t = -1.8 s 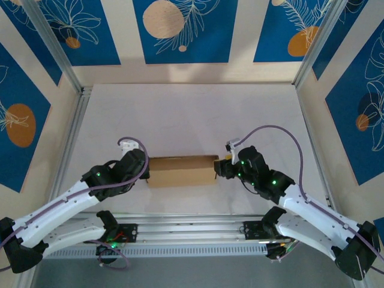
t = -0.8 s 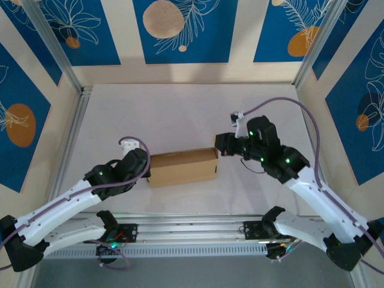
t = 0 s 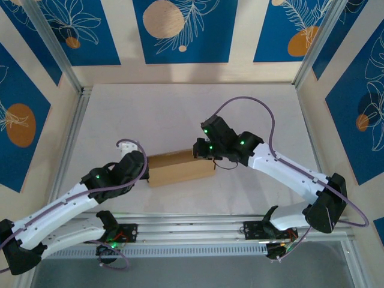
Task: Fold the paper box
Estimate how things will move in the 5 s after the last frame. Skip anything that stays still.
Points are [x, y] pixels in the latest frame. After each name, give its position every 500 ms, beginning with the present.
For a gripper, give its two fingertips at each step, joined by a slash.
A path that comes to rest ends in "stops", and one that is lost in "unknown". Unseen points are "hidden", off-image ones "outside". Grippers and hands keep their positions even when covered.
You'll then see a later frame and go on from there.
brown cardboard box: [181, 167] [181, 166] [180, 166] [180, 166] [180, 165] [180, 164] [179, 163] [178, 162] [177, 161] [177, 160] [181, 158]
robot's left gripper: [142, 162]/[142, 162] [141, 166]/[144, 165] [136, 164]/[141, 164] [131, 155]/[138, 154] [141, 158]/[143, 158] [138, 162]/[143, 159] [136, 168]/[140, 168] [140, 165]/[142, 165] [135, 163]/[140, 163] [139, 160]/[139, 160] [141, 158]/[141, 158]

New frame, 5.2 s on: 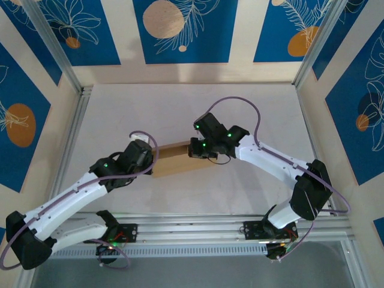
brown cardboard box: [183, 157] [183, 158] [188, 158] [191, 159] [191, 162] [192, 165] [193, 167] [194, 178] [194, 193] [194, 195] [194, 190]
robot's left gripper: [147, 158]/[147, 158] [144, 159]/[144, 159] [151, 156]/[151, 156] [151, 155]/[155, 156] [151, 154]/[154, 154] [147, 147]/[150, 147] [154, 154]/[159, 152] [145, 153]/[151, 149] [151, 187]/[157, 184] [161, 179]/[165, 178] [159, 177]/[161, 176]
robot's right gripper: [191, 153]/[191, 153] [187, 150]/[192, 150] [171, 135]/[173, 135] [166, 147]/[168, 147] [167, 149]/[168, 149] [167, 150]/[168, 150] [169, 151]/[170, 151] [174, 152]/[179, 151] [199, 191]/[203, 189] [196, 177]/[203, 176] [224, 169]/[239, 175]

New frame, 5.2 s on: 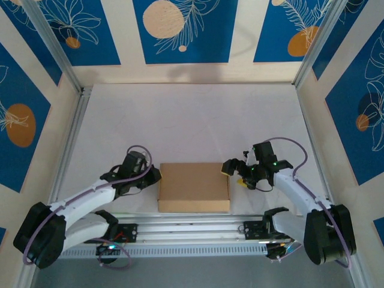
brown cardboard box: [194, 188] [193, 185] [191, 182] [188, 181] [193, 168] [191, 164] [193, 155] [195, 150] [194, 153] [192, 164] [192, 170]
robot's left gripper: [159, 177]/[160, 176] [159, 174]/[159, 174] [159, 174]/[159, 174] [149, 175]/[155, 172] [159, 157]/[173, 169] [184, 164]/[187, 182] [192, 161]/[192, 169] [193, 159]/[193, 164] [195, 153]/[196, 158] [189, 150]/[192, 157] [169, 141]/[180, 152]
robot's right gripper: [222, 171]/[237, 181] [217, 172]/[230, 183] [212, 172]/[224, 182] [216, 172]/[220, 178] [220, 166]/[223, 173] [222, 164]/[223, 172] [224, 158]/[225, 166] [225, 155]/[226, 163] [223, 157]/[224, 170] [226, 155]/[227, 167] [225, 165]/[231, 174]

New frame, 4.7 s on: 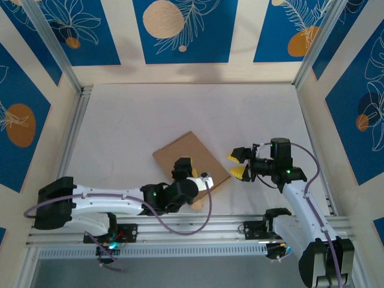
brown cardboard box: [192, 170] [192, 170] [193, 168] [195, 161] [198, 158] [198, 155] [197, 151] [195, 152] [192, 149] [190, 146] [187, 145]
robot's left gripper: [190, 158]/[194, 168] [155, 120]/[168, 126] [173, 141]/[183, 144] [173, 138]/[179, 138] [176, 138]/[180, 138] [172, 134]/[175, 134] [159, 142]/[171, 142] [165, 138]/[180, 160] [178, 145]/[183, 164] [180, 145]/[182, 154] [174, 140]/[177, 152]
robot's right gripper: [227, 156]/[230, 168] [218, 172]/[227, 180] [217, 176]/[228, 188] [219, 169]/[230, 181] [216, 160]/[226, 176] [210, 151]/[216, 162] [215, 147]/[218, 154] [218, 147]/[220, 156] [216, 145]/[217, 154] [216, 142]/[216, 152] [226, 131]/[230, 144]

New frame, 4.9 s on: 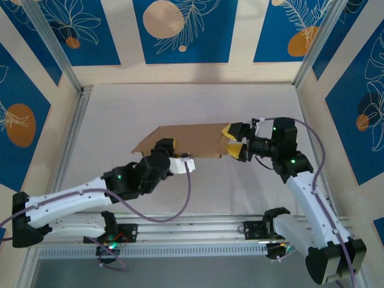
brown cardboard box: [186, 143] [191, 155] [194, 161] [195, 165] stops
robot's left gripper: [174, 140]/[177, 151] [179, 150]/[180, 163] [187, 160]/[187, 172] [190, 160]/[190, 173] [191, 159]/[191, 172] [191, 159]/[191, 171] [191, 157]/[192, 171] [188, 148]/[192, 166] [160, 140]/[170, 152] [150, 154]/[156, 158] [156, 159]/[159, 161]
robot's right gripper: [223, 132]/[225, 146] [234, 140]/[245, 144] [232, 154]/[242, 146] [230, 164]/[239, 155] [233, 154]/[233, 154] stops

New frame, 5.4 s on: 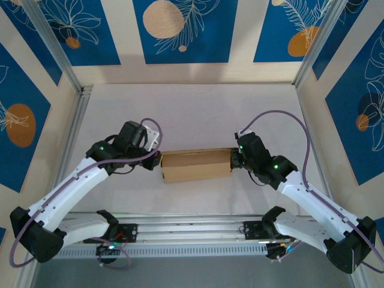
brown cardboard box: [197, 165] [196, 165] [195, 164] [194, 165] [194, 165] [193, 165] [192, 166] [192, 167] [191, 168] stops
robot's left gripper: [160, 158]/[160, 158] [159, 156]/[159, 156] [159, 155]/[159, 155] [157, 158]/[157, 158] [158, 159]/[158, 159] [157, 160]/[157, 160] [156, 161]/[156, 161] [155, 162]/[155, 162] [153, 163]/[153, 163] [153, 163]/[153, 163] [148, 161]/[148, 161]
robot's right gripper: [235, 152]/[235, 152] [234, 152]/[234, 152] [233, 152]/[234, 152] [232, 153]/[233, 152] [232, 153]/[233, 153] [232, 153]/[232, 153] [231, 153]/[231, 153] [230, 157]/[230, 157] [228, 159]/[229, 159] [227, 160]/[231, 160] [222, 166]/[237, 163]

